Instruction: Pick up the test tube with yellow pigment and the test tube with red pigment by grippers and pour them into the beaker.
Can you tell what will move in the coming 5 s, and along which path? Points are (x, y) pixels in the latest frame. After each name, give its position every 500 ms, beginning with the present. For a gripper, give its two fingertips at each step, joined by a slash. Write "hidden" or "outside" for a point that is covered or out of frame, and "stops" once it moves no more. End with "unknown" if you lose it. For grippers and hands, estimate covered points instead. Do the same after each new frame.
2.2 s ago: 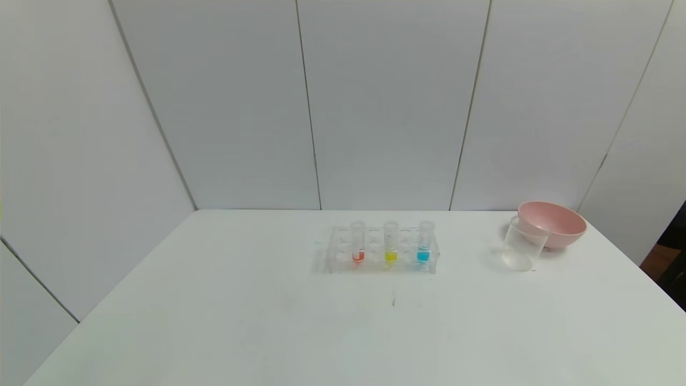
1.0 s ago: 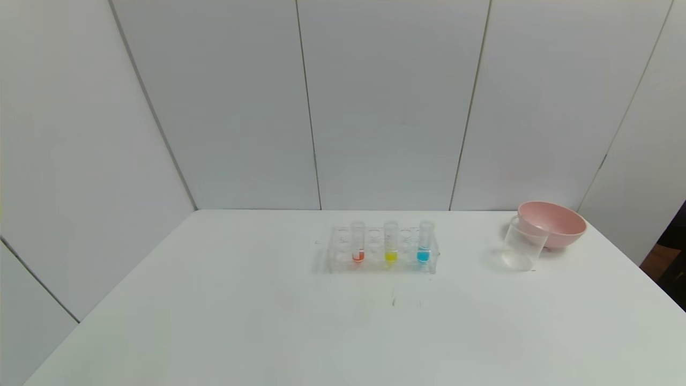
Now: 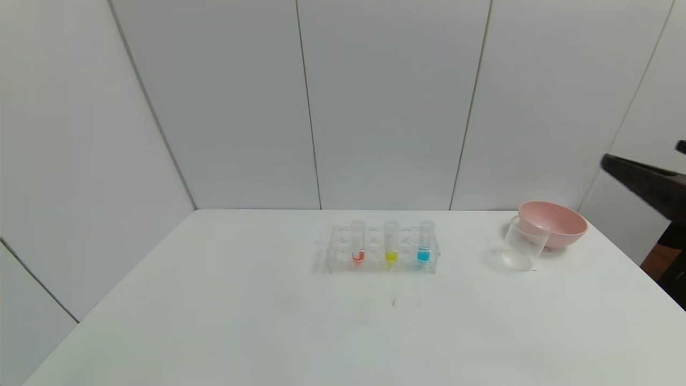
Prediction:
robot's right gripper: (594, 165)/(666, 151) (439, 212)/(500, 191) (355, 257)/(410, 231) (329, 272)/(375, 248) (330, 264)/(370, 245) (333, 248)/(373, 232) (330, 239)/(370, 224) (333, 238)/(371, 225) (337, 236)/(375, 224) (344, 232)/(382, 222) (346, 232)/(384, 222)

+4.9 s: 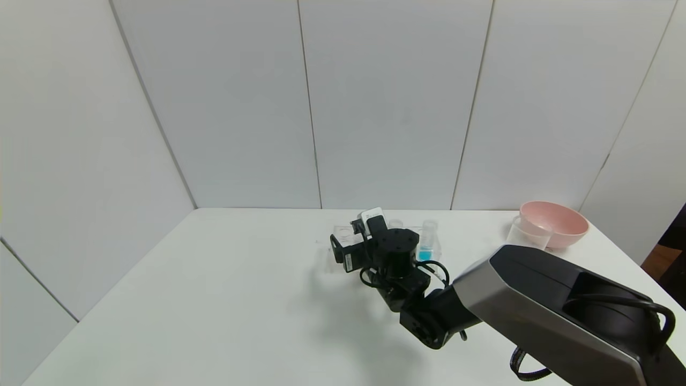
test tube with red pigment: hidden hidden hidden hidden (358, 231) hidden (383, 199) (449, 172) (513, 149) (554, 161) (563, 183)
robot's right gripper: (346, 232)/(384, 222) (349, 232)/(377, 224) (351, 235)/(361, 232) (346, 236)/(357, 233) (343, 222)/(355, 219) (348, 199)/(361, 196) (366, 181)/(380, 178) (418, 170)/(431, 166) (501, 140)/(512, 136) (537, 160)/(547, 154) (546, 184)/(554, 178)

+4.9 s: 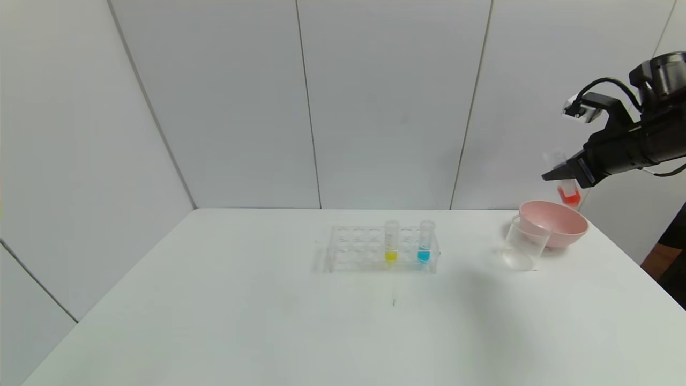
test tube with red pigment: (563, 180) (565, 203) (568, 213) (572, 218) (577, 219) (578, 220) (580, 219) (581, 220) (581, 218) stops
robot's right gripper: (546, 179)/(554, 173) (548, 206)/(556, 199) (552, 217)/(558, 209) (558, 221)/(563, 212) (560, 222)/(565, 212) (564, 224)/(567, 214) stops

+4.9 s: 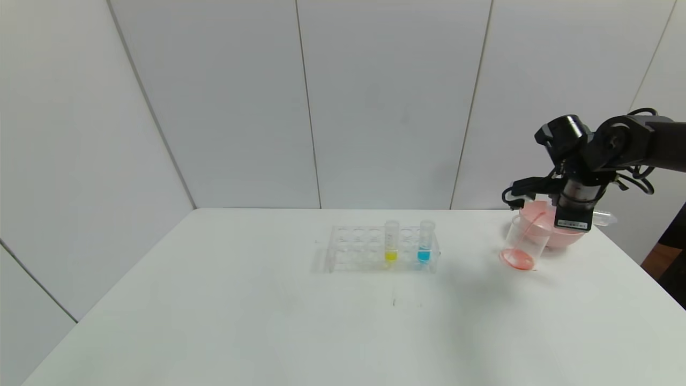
test tube with red pigment: (578, 216) (577, 215) (577, 214) (577, 212) (575, 211) (569, 202) (558, 181) (565, 177) (566, 185) (561, 200) (558, 209)
robot's right gripper: (567, 222)/(568, 210) (567, 221)/(568, 209) (569, 219)/(570, 207) (567, 220)/(568, 207) (565, 217)/(566, 205) (549, 210)/(554, 200) (542, 175)/(551, 169) (551, 165)/(562, 162) (555, 178)/(565, 177) (551, 197)/(561, 196) (542, 204)/(557, 203)

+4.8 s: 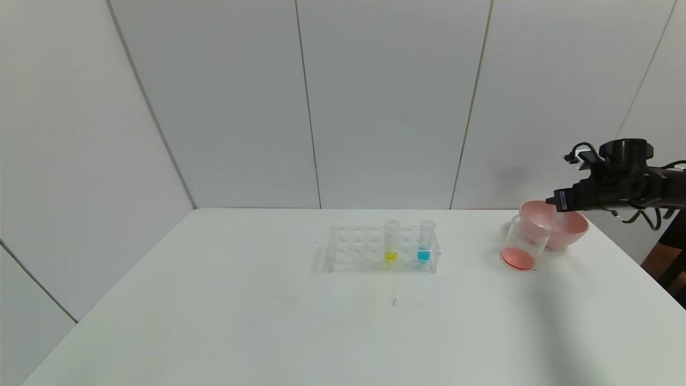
test tube with red pigment: (560, 207) (555, 212) (550, 217) (547, 221) (547, 221) (547, 221) hidden (547, 221) stops
robot's right gripper: (547, 202)/(557, 201) (537, 207)/(561, 204) (534, 197)/(565, 193) (534, 174)/(571, 172) (517, 174)/(558, 169) (463, 201)/(507, 190) (409, 234)/(454, 218) (376, 258)/(419, 242) (373, 255)/(415, 242) (375, 254)/(417, 242) (377, 247)/(418, 237)

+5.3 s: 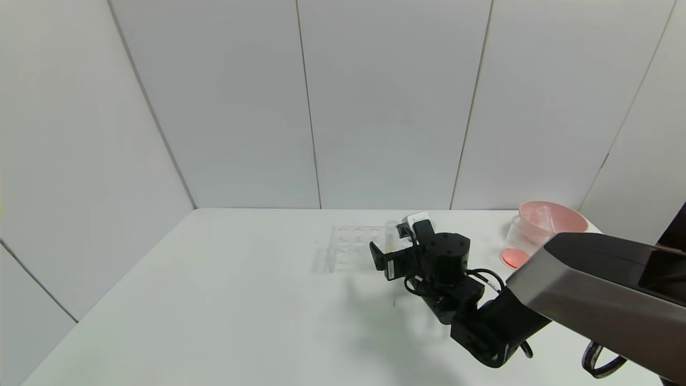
test tube with yellow pigment: (391, 243) (391, 243) (392, 243) (393, 243) (393, 243) (392, 236) (393, 225) (397, 212) (406, 196) (438, 175) (482, 165)
robot's right gripper: (376, 243)/(416, 233) (375, 239)/(415, 228) (379, 237)/(418, 227) (390, 233)/(414, 227) (391, 232)/(402, 229) (387, 226)/(398, 223) (387, 215)/(399, 212) (390, 202)/(402, 199) (399, 182)/(412, 179) (431, 164)/(444, 161) (481, 151)/(493, 148)

